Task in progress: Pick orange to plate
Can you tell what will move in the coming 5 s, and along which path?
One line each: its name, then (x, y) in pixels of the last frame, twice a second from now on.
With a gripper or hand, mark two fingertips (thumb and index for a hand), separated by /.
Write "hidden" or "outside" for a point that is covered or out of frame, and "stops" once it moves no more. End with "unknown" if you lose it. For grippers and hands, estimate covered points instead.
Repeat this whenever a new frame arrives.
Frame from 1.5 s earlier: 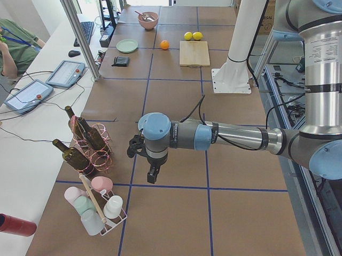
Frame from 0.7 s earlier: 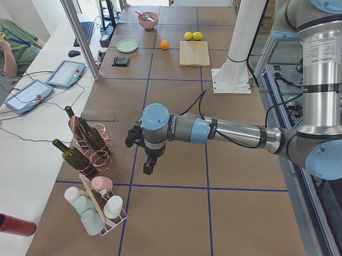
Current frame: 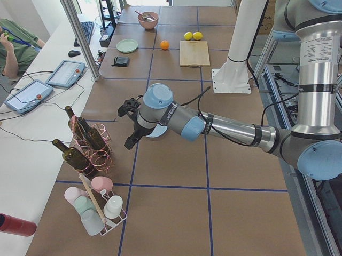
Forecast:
light blue plate: (153, 126) (153, 126) (153, 126) (153, 126) (153, 126) (153, 126) (151, 114) (149, 101) (149, 91) (154, 87) (158, 82)
person's hand: (7, 37)/(6, 33) (8, 37)/(6, 33) (9, 36)/(7, 33) (9, 36)/(8, 33) (10, 36)/(8, 33) (10, 36)/(9, 33) (14, 38)/(13, 34) (18, 40)/(17, 36) (22, 41)/(21, 38) (25, 42)/(26, 41) (29, 44)/(31, 43)
robot's left gripper: (129, 144)/(142, 131) (140, 138)/(151, 125) (147, 136)/(150, 124) (145, 137)/(146, 128) (148, 139)/(148, 131) (149, 140)/(149, 133) (149, 136)/(149, 135) (148, 117)/(148, 117) (151, 91)/(152, 91) (156, 87)/(156, 87) (157, 87)/(157, 87)

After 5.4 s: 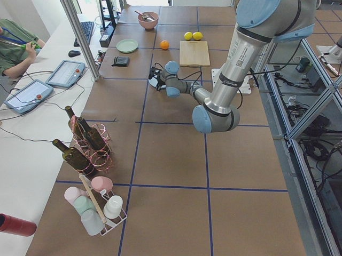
robot's left gripper: (157, 89)/(158, 86) (154, 91)/(157, 82) (143, 97)/(149, 88) (132, 134)/(139, 120) (142, 170)/(149, 153) (152, 186)/(158, 167) (154, 187)/(160, 168) (154, 187)/(159, 168) (153, 186)/(159, 167) stops
robot's right gripper: (168, 1)/outside (167, 1)/outside (165, 1)/outside (162, 6)/(158, 3) (159, 13)/(155, 10) (158, 27)/(156, 22) (161, 40)/(159, 34) (162, 45)/(159, 39) (164, 46)/(162, 40) (165, 47)/(163, 41) (164, 48)/(162, 43)

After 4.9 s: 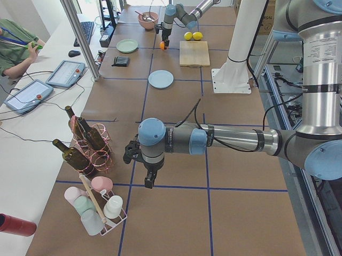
orange: (164, 45) (163, 57) (162, 68) (161, 74) stops
robot's right gripper: (164, 48)/(162, 43) (161, 55)/(160, 50) (160, 72)/(161, 66) (160, 79)/(162, 72) (161, 79)/(162, 72) (160, 79)/(161, 70) (151, 64)/(151, 56) (143, 32)/(141, 25) (152, 7)/(148, 1) (166, 1)/outside outside

